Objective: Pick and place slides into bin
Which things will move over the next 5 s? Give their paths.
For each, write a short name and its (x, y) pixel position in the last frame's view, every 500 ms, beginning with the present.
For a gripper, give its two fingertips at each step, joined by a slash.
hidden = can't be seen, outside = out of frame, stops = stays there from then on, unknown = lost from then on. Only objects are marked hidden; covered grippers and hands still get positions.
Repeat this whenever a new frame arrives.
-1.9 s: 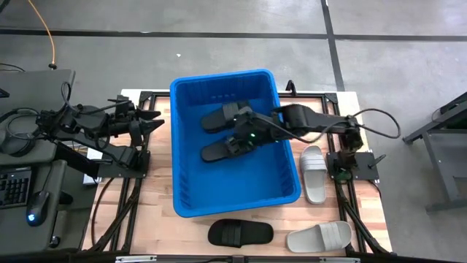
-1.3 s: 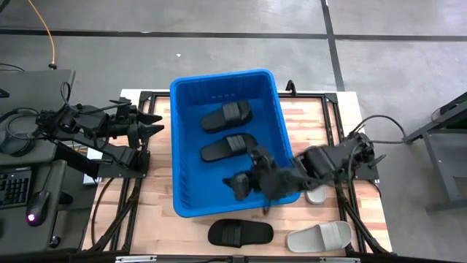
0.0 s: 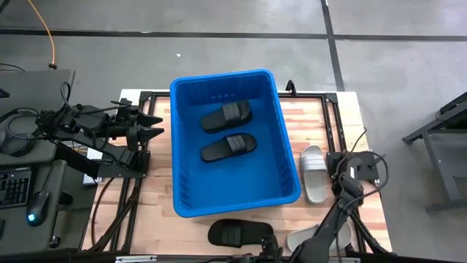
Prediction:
black slide sandal: (241, 233) (241, 233) (241, 233) (241, 233) (235, 235) (225, 241) (213, 231) (205, 215) (208, 224) (220, 234) (221, 235)
robot's left gripper: (163, 121)/(165, 130) (163, 121)/(165, 130) (164, 121)/(164, 131) (164, 122)/(164, 131) (164, 121)/(165, 131) (165, 121)/(163, 130) (163, 139)/(153, 146) (158, 164)/(150, 165) (183, 180)/(181, 182) (201, 197)/(199, 197) (202, 206)/(201, 204)
robot's right gripper: (233, 261)/(242, 261) (232, 245)/(242, 245) (233, 240)/(244, 240) (227, 237)/(236, 236) (225, 239)/(225, 239) (214, 250)/(214, 250) (209, 235)/(209, 235) (199, 222)/(199, 222) (215, 235)/(215, 235) (229, 247)/(229, 247) (230, 247)/(230, 247)

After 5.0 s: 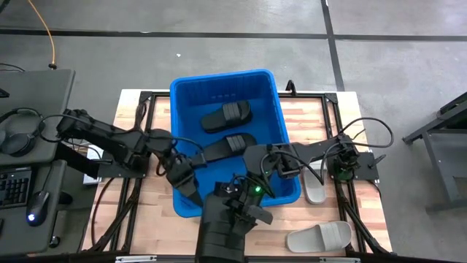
black slide sandal: (221, 235) (220, 232) (220, 230) (206, 233) (207, 223) (217, 184) (224, 147) (217, 130) (203, 116) (193, 106) (187, 100)
robot's left gripper: (202, 206)/(201, 204) (209, 208)/(208, 204) (212, 206)/(211, 205) (206, 209)/(205, 208) (196, 205)/(196, 205) (203, 163)/(204, 165) (205, 134)/(206, 134) (190, 118)/(191, 118) (176, 108)/(177, 109) (166, 101)/(166, 101) (163, 96)/(163, 96)
robot's right gripper: (230, 247)/(230, 247) (228, 241)/(228, 241) (228, 241)/(228, 241) (228, 237)/(227, 235) (229, 203)/(229, 199) (252, 160)/(255, 156) (255, 158)/(257, 154) (258, 128)/(261, 125) (255, 120)/(267, 119) (230, 105)/(241, 103) (221, 111)/(231, 108)

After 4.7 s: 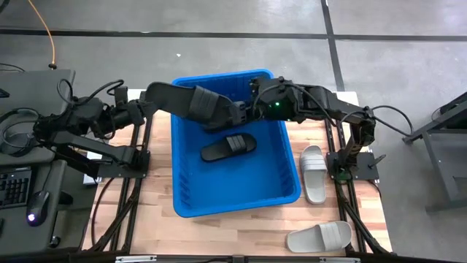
black slide sandal: (190, 103) (185, 98) (181, 96) (186, 103) (191, 110) (203, 120) (218, 136) (218, 143) (222, 144) (227, 144) (227, 144)
robot's left gripper: (165, 100)/(165, 100) (163, 95)/(162, 96) (153, 89)/(152, 89) (159, 93)/(158, 93) (162, 95)/(162, 96) (163, 113)/(163, 115) (163, 117)/(164, 120) stops
robot's right gripper: (223, 107)/(233, 104) (218, 111)/(228, 107) (214, 117)/(223, 112) (212, 110)/(221, 104) (216, 110)/(217, 110) (230, 123)/(231, 122) (240, 134)/(241, 133) (231, 140)/(232, 140) (237, 134)/(238, 134) (234, 136)/(235, 136) (238, 138)/(241, 137)

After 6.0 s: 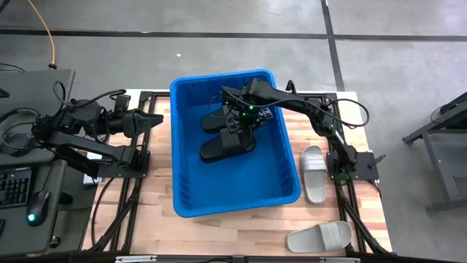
robot's left gripper: (164, 117)/(164, 121) (164, 117)/(164, 121) (166, 118)/(167, 123) (167, 113)/(169, 117) (173, 107)/(173, 111) (187, 114)/(188, 119) (187, 113)/(183, 121) (186, 110)/(178, 119) (186, 114)/(177, 124) (187, 114)/(178, 123) (190, 112)/(183, 121)
robot's right gripper: (239, 135)/(252, 130) (241, 129)/(254, 125) (233, 126)/(246, 121) (226, 118)/(239, 113) (252, 116)/(266, 111) (266, 137)/(278, 136) (266, 162)/(275, 161) (261, 165)/(269, 161) (277, 154)/(284, 149) (300, 134)/(306, 130) (303, 139)/(305, 138)

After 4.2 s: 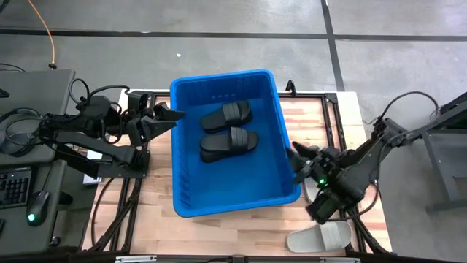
robot's left gripper: (186, 114)/(176, 124) (188, 114)/(180, 123) (189, 108)/(184, 116) (190, 114)/(188, 125) stops
robot's right gripper: (285, 147)/(292, 142) (304, 134)/(309, 132) (300, 144)/(301, 143) (298, 143)/(298, 144) (297, 149)/(296, 150) (294, 150)/(292, 155) (300, 143)/(299, 146) (312, 128)/(311, 128) (331, 110)/(326, 112) (339, 141)/(337, 140) (344, 132)/(343, 130)

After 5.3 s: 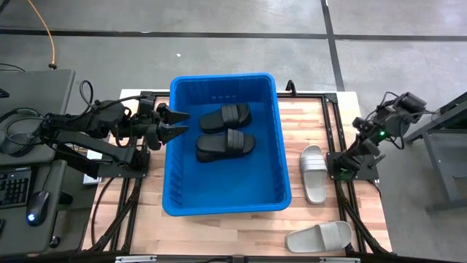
robot's left gripper: (190, 116)/(189, 128) (190, 116)/(189, 128) (190, 116)/(189, 128) (190, 116)/(189, 128) (190, 116)/(189, 128) (190, 116)/(189, 128) (192, 118)/(189, 128) (218, 136)/(218, 136) (225, 175)/(216, 175) (216, 225)/(211, 230) outside
robot's right gripper: (347, 156)/(346, 153) (346, 150)/(344, 148) (366, 164)/(359, 159) (368, 143)/(359, 143) (338, 159)/(335, 162) (315, 164)/(314, 169) (313, 156)/(312, 162) (316, 146)/(312, 149) (323, 154)/(318, 154) (333, 153)/(328, 153) (347, 135)/(341, 134)

